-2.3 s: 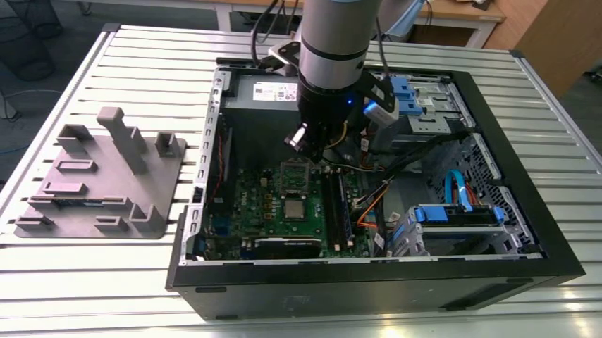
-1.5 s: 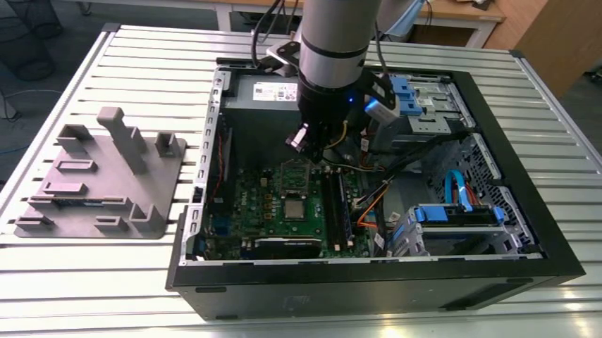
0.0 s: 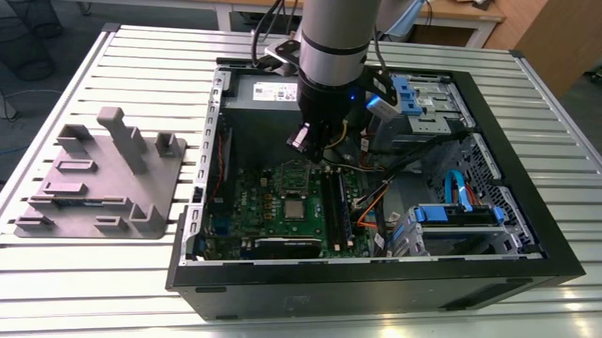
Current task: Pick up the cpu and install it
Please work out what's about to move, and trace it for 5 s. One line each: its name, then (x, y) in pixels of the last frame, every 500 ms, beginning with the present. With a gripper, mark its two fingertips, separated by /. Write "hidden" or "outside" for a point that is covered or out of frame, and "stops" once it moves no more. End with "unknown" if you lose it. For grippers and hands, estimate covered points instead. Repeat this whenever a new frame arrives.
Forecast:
metal CPU socket cover: (294, 177) (294, 177) (294, 177) (294, 177) (294, 178) (294, 178) (294, 179) (294, 181) (294, 182) (294, 190) (294, 199)
gripper: (318, 166)/(318, 166) (318, 166)/(318, 167) (318, 167)/(318, 167) (318, 166)/(318, 167) (319, 167)/(318, 167) (319, 168)/(318, 169) (319, 171)/(318, 172) (319, 174)/(319, 175) (319, 178)/(319, 178) (319, 182)/(319, 182) (319, 185)/(319, 185)

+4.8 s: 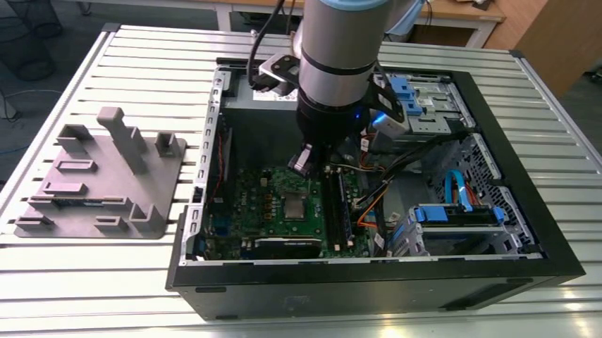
metal CPU socket cover: (294, 195) (294, 205) stops

